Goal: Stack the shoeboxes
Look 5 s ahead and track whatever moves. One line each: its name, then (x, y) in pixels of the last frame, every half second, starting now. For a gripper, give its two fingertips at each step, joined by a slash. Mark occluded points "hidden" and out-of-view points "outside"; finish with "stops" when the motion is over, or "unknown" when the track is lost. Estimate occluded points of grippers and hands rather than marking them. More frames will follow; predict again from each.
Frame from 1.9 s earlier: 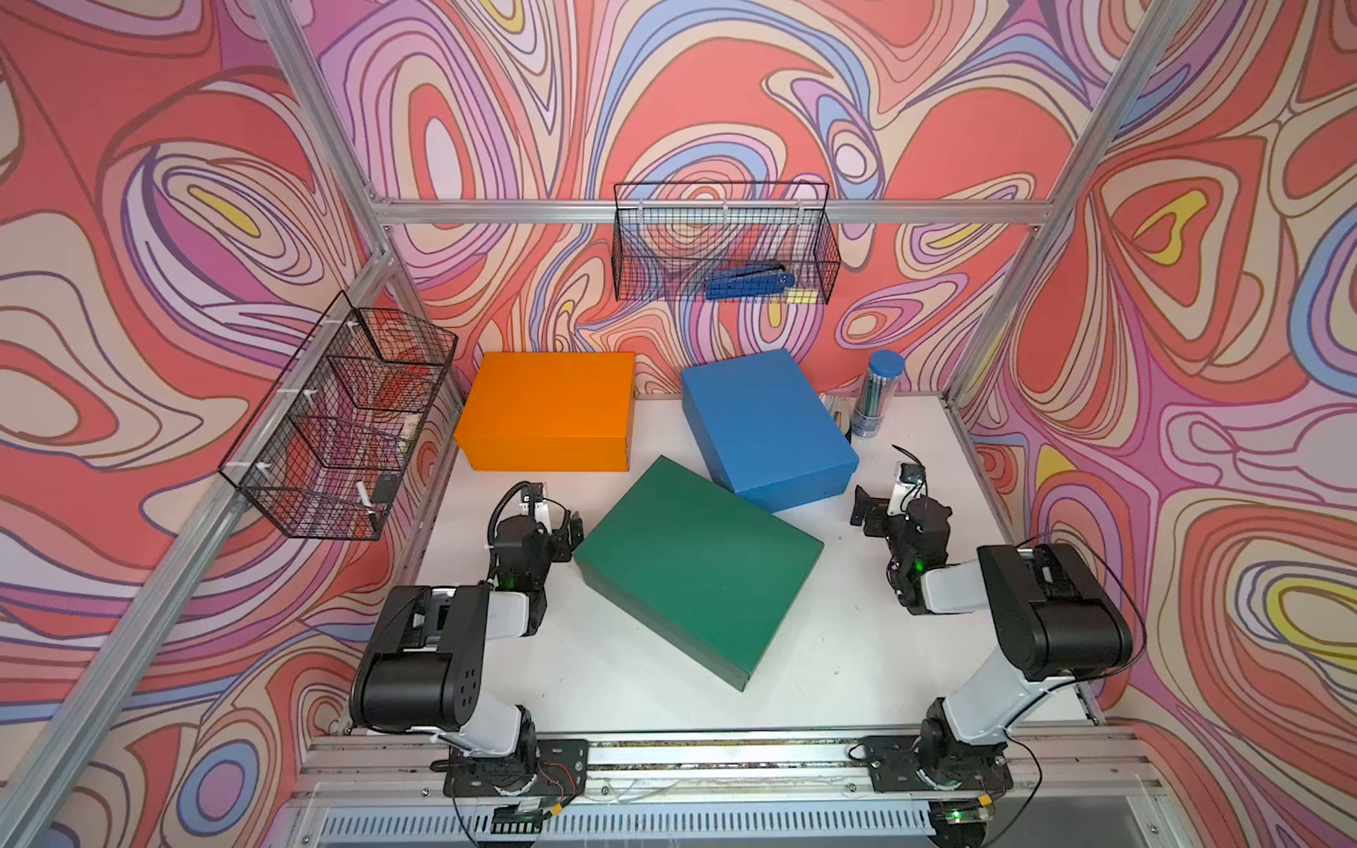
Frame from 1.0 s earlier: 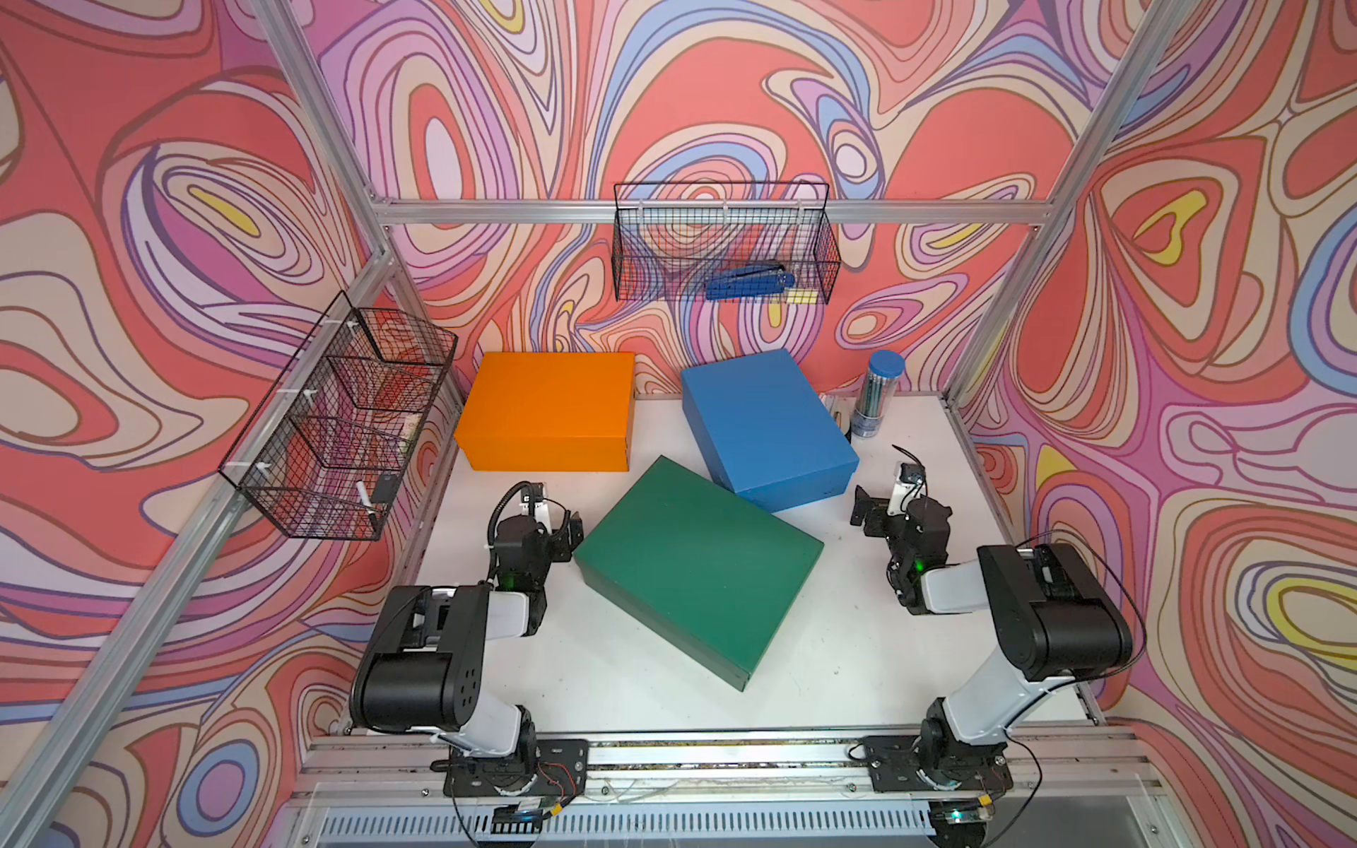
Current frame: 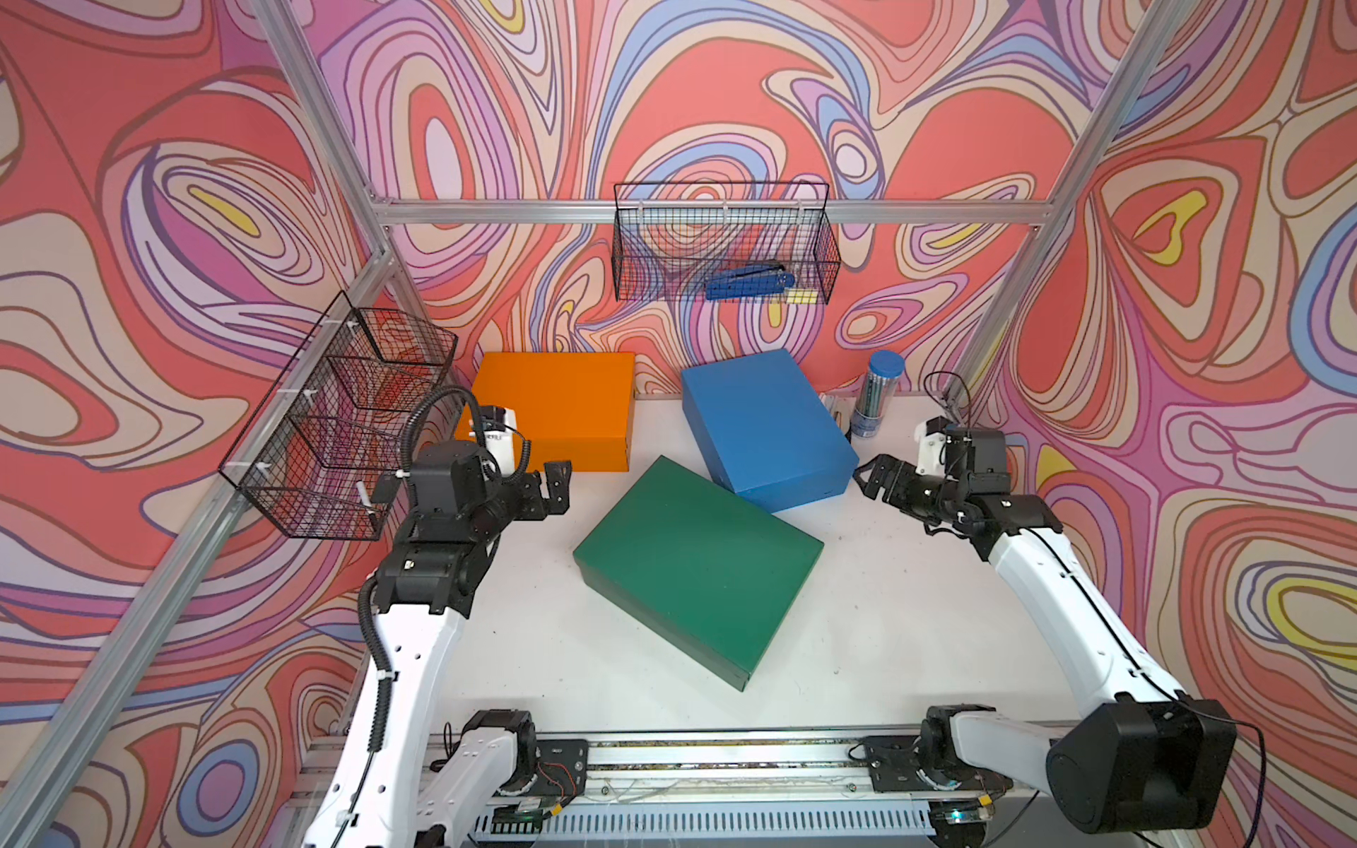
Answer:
green shoebox: (698, 568) (698, 568) (698, 568) (713, 572) (728, 576) stops
robot's left gripper: (510, 467)/(569, 466) (573, 524)/(618, 521) (592, 517)/(635, 511) (595, 546)/(638, 539) (618, 599)/(660, 588) (607, 593)/(652, 577) (636, 491)/(688, 485) (682, 471)/(727, 455) (700, 466)/(740, 446) (709, 456)/(745, 437) (704, 441)/(737, 423)
robot's right gripper: (856, 473)/(898, 493) (819, 539)/(855, 563) (778, 563)/(818, 582) (767, 551)/(809, 569) (777, 533)/(822, 546) (803, 520)/(847, 535) (838, 437)/(884, 449) (813, 424)/(851, 436) (800, 420)/(831, 435) (799, 418)/(821, 436) (802, 394)/(818, 416)

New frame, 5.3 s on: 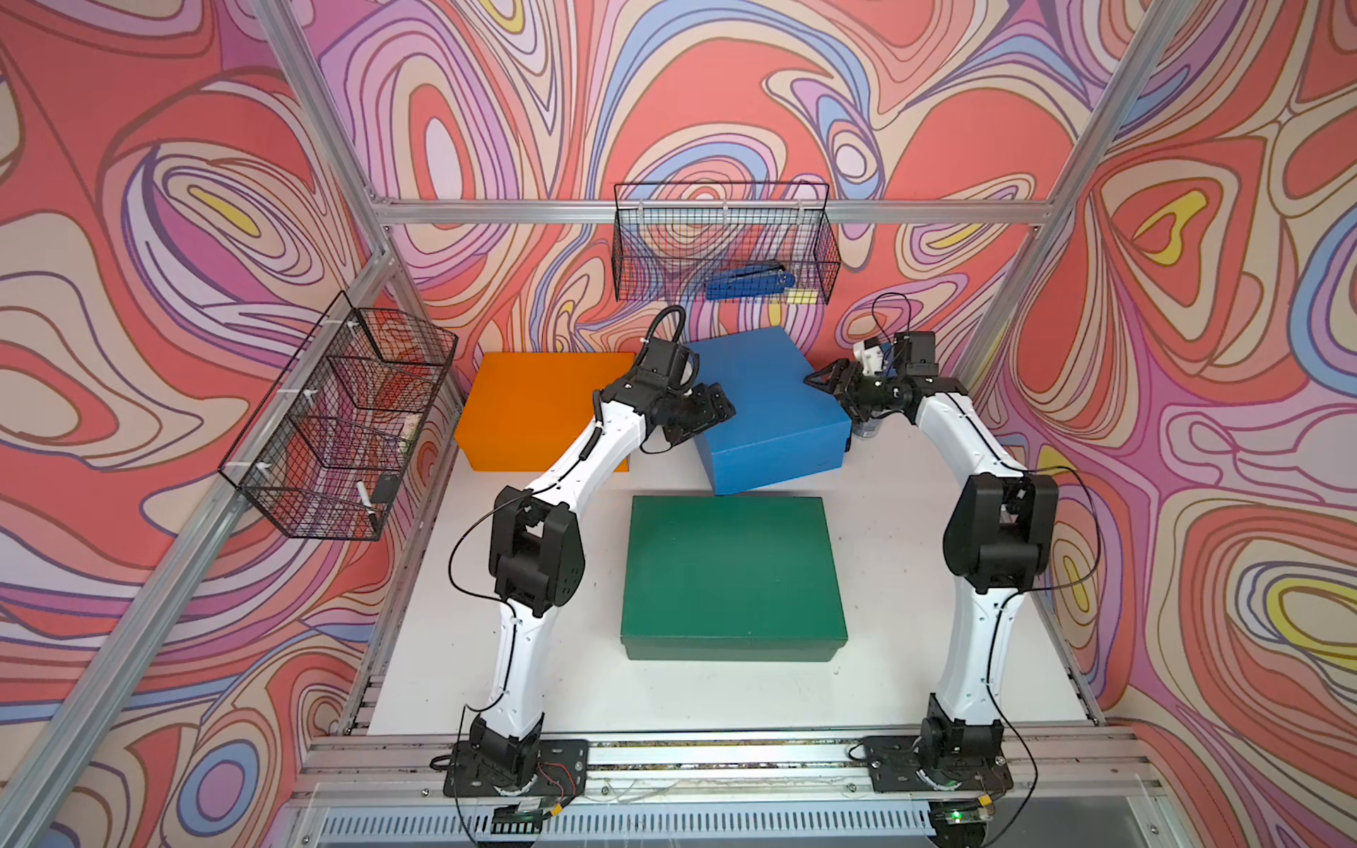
blue shoebox: (761, 411) (755, 415) (745, 438) (729, 475) (719, 497) (713, 500) (717, 499) (723, 498) (723, 498) (723, 500) (721, 509)
robot's left gripper: (702, 428)/(736, 410) (689, 435)/(724, 417) (682, 465)/(721, 449) (684, 520)/(730, 513) (697, 555)/(746, 555) (653, 549)/(711, 560) (589, 523)/(651, 530) (576, 453)/(631, 452) (595, 411)/(643, 410) (607, 415)/(651, 414) (609, 461)/(652, 457)
robot's right gripper: (804, 379)/(820, 401) (797, 380)/(813, 403) (796, 400)/(813, 422) (786, 425)/(802, 444) (775, 434)/(792, 448) (765, 449)/(785, 463) (770, 448)/(795, 461) (781, 444)/(813, 456) (809, 458)/(851, 470) (826, 495)/(870, 510) (815, 495)/(854, 512)

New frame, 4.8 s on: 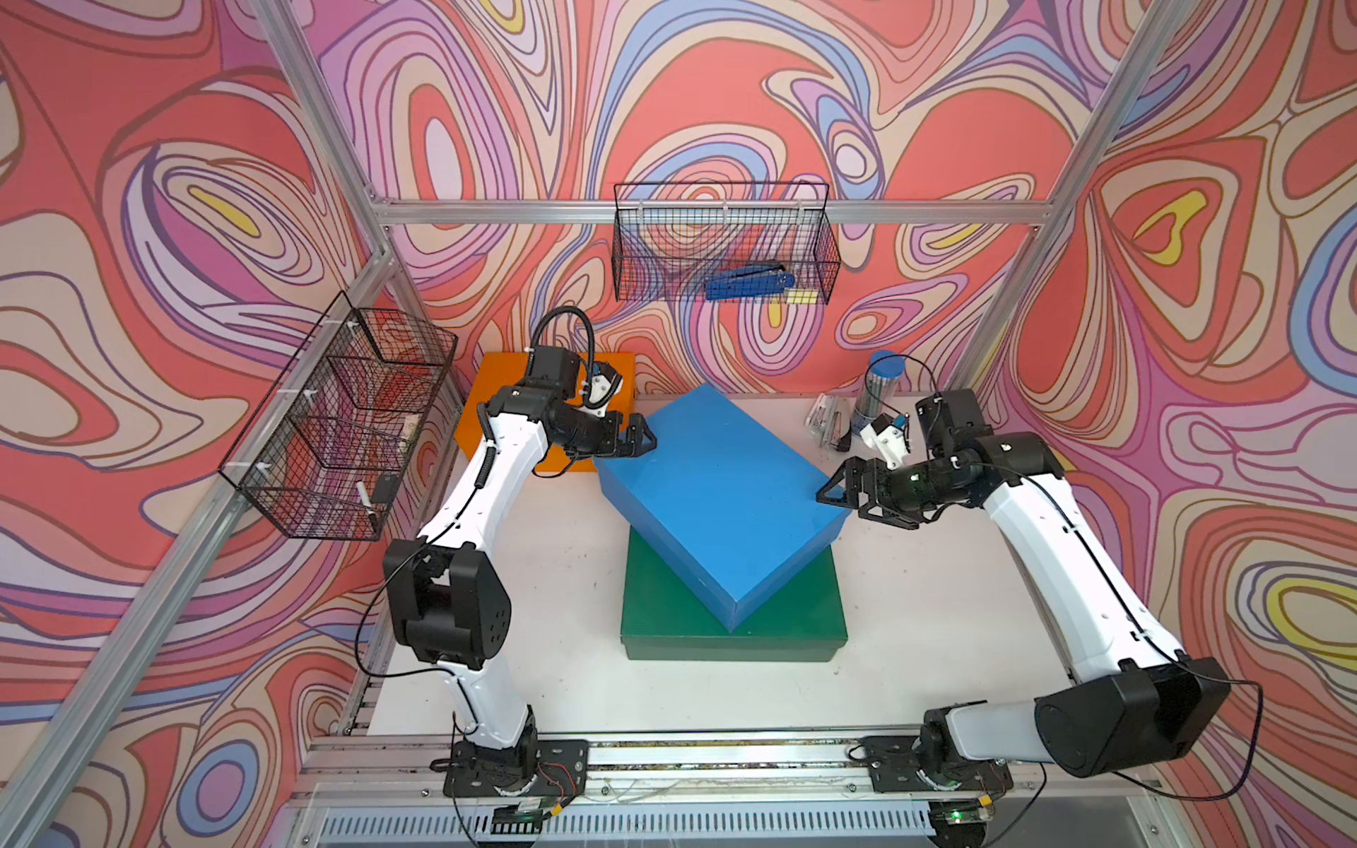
blue shoebox: (723, 502) (717, 524) (732, 530) (732, 532) (736, 541) stops
robot's left gripper: (612, 447)/(655, 444) (605, 487)/(649, 485) (614, 541)/(659, 540) (603, 533)/(649, 530) (618, 547)/(653, 542) (620, 552)/(654, 547) (609, 554)/(655, 547) (539, 514)/(595, 501) (525, 493)/(577, 469) (539, 462)/(573, 424) (550, 445)/(575, 406)
robot's right gripper: (819, 497)/(860, 513) (809, 491)/(846, 507) (800, 482)/(833, 496) (798, 487)/(829, 499) (804, 496)/(833, 507) (808, 501)/(838, 513) (802, 502)/(839, 517) (831, 454)/(878, 462) (864, 440)/(914, 452) (852, 439)/(898, 453) (848, 435)/(892, 448)

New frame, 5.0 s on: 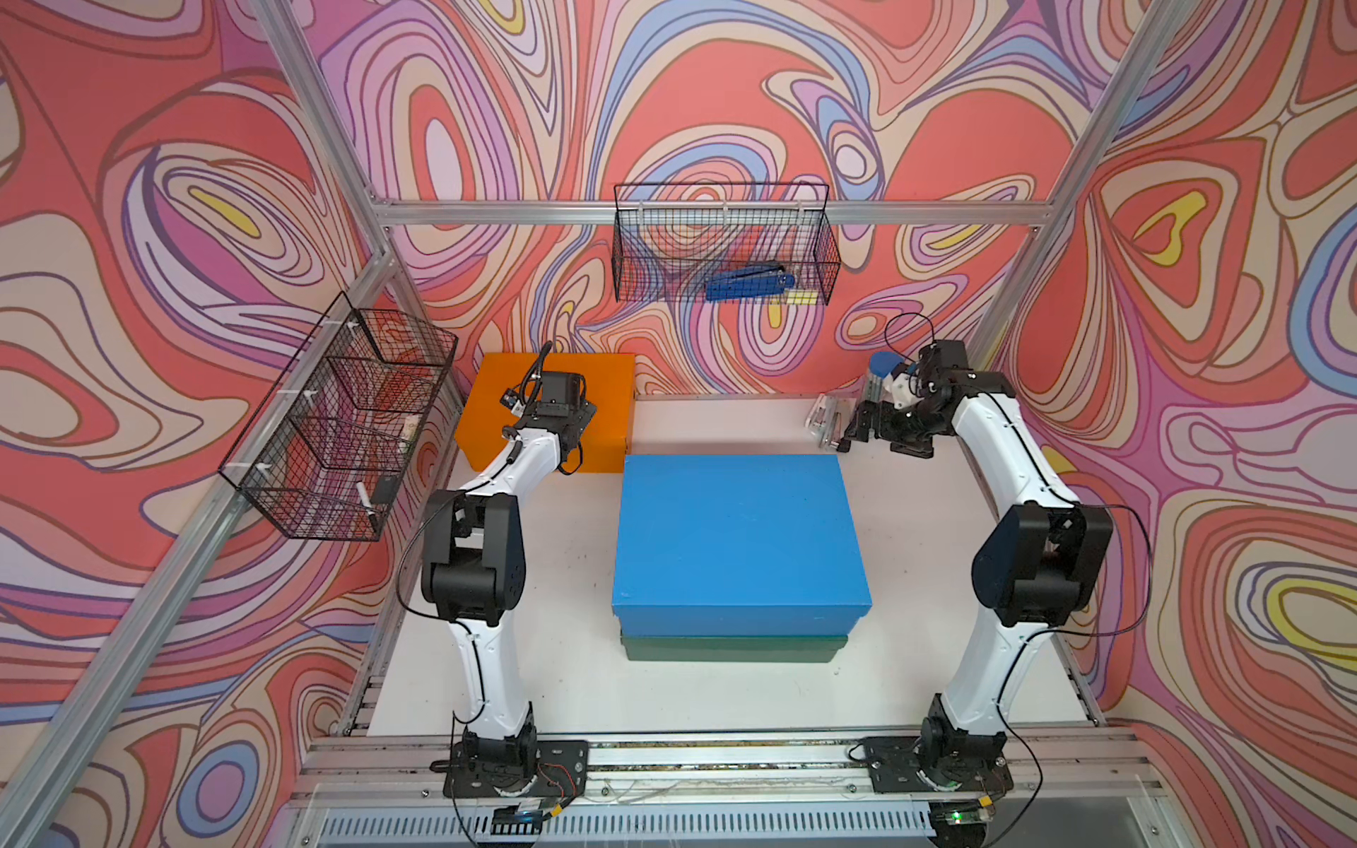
orange shoebox: (549, 411) (551, 409) (598, 407) stops
robot's left gripper: (550, 445)/(575, 406) (565, 441)/(583, 412) (618, 441)/(635, 415) (636, 439)/(668, 407) (600, 406)/(638, 379) (593, 424)/(633, 398) (550, 420)/(592, 395) (543, 424)/(587, 400) (539, 427)/(582, 403) (533, 429)/(578, 406) (515, 425)/(564, 405)
robot's right gripper: (848, 435)/(892, 448) (848, 431)/(892, 444) (855, 431)/(899, 445) (849, 413)/(889, 429) (851, 429)/(891, 450) (863, 435)/(904, 457) (865, 479)/(901, 499) (829, 500)/(863, 516) (822, 492)/(854, 508) (815, 484)/(846, 500) (827, 453)/(868, 472)

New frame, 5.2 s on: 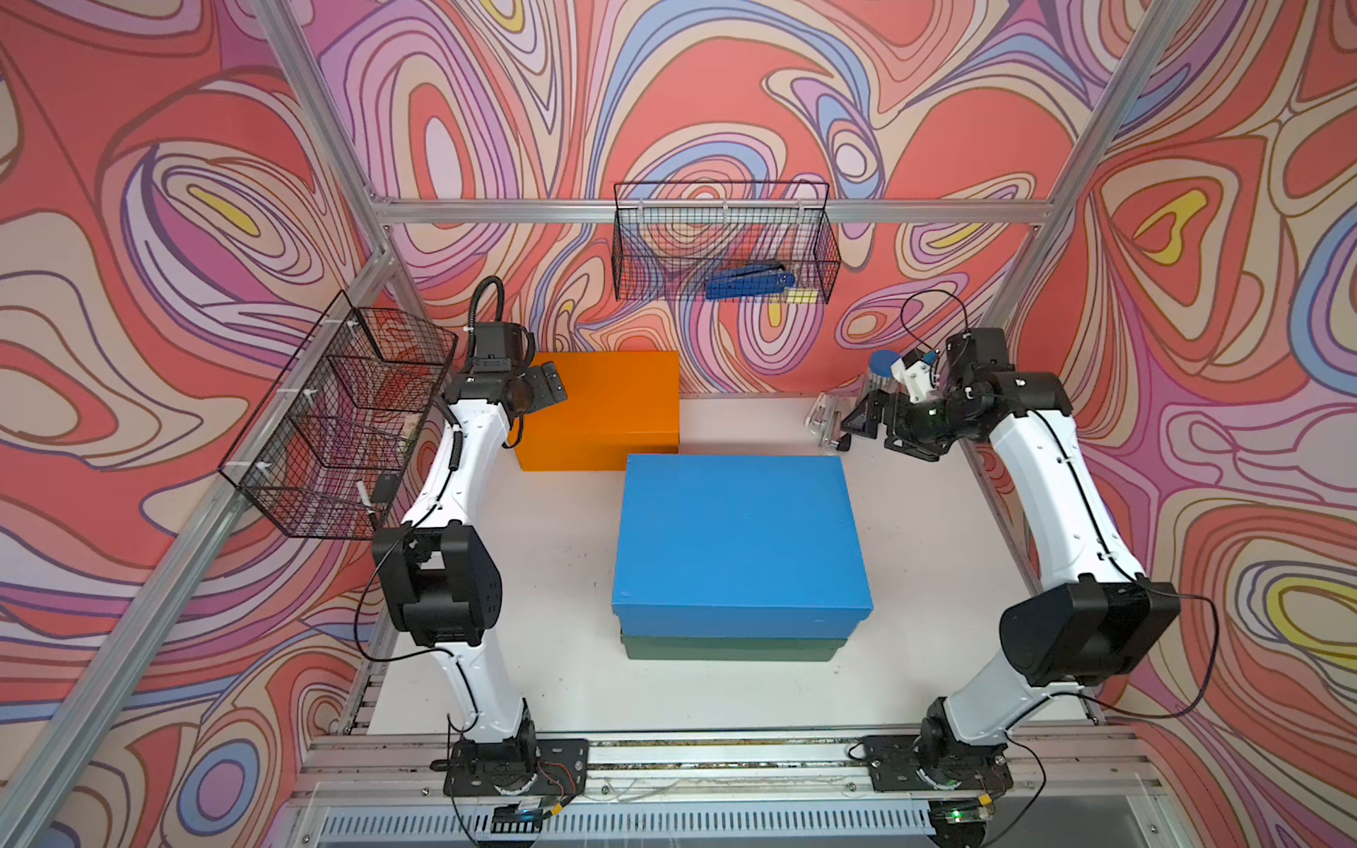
orange shoebox: (598, 411) (598, 411) (598, 411) (598, 411) (598, 411) (598, 411) (598, 411) (602, 411) (629, 413) (683, 420) (700, 421)
robot's left gripper: (502, 404)/(552, 386) (502, 416)/(550, 403) (517, 419)/(563, 407) (557, 416)/(603, 410) (574, 414)/(620, 408) (510, 400)/(559, 393) (504, 411)/(552, 405) (509, 414)/(555, 405) (547, 419)/(589, 410) (605, 429)/(645, 418) (617, 437)/(655, 420)
robot's right gripper: (843, 427)/(884, 445) (827, 435)/(867, 452) (823, 430)/(862, 445) (824, 420)/(862, 435) (819, 413)/(854, 428) (818, 411)/(851, 428) (818, 421)/(853, 439) (819, 421)/(854, 439) (817, 405)/(851, 422) (792, 397)/(815, 420) (762, 398)/(782, 420)

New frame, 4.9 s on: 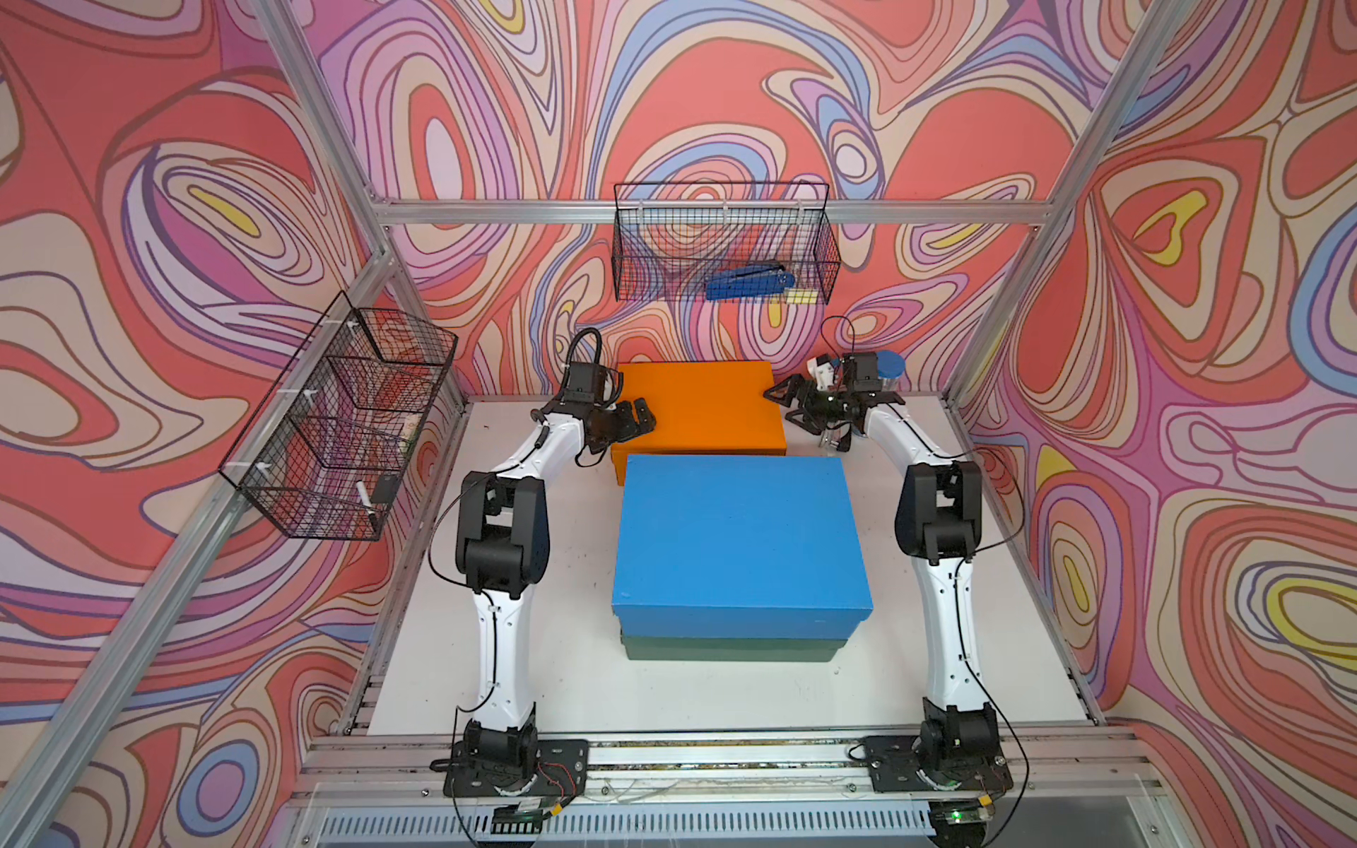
orange shoebox: (700, 422) (702, 420) (707, 408) (710, 390) (716, 376) (722, 362) (726, 364) (729, 378) (730, 389) (733, 410) (742, 432)
robot's left gripper: (617, 437)/(655, 420) (622, 438)/(658, 419) (626, 415)/(658, 394) (625, 385)/(656, 363) (624, 370)/(656, 349) (626, 368)/(658, 346) (626, 367)/(660, 346) (624, 389)/(660, 369) (622, 400)/(661, 381) (616, 422)/(658, 407) (624, 459)/(669, 450)
robot's right gripper: (767, 393)/(787, 415) (755, 394)/(771, 415) (760, 388)/(774, 409) (767, 360)/(779, 384) (774, 340)/(784, 365) (784, 320)/(794, 346) (795, 311)/(806, 337) (799, 335)/(814, 360) (807, 347)/(825, 372) (811, 377)/(832, 399) (817, 405)/(842, 426)

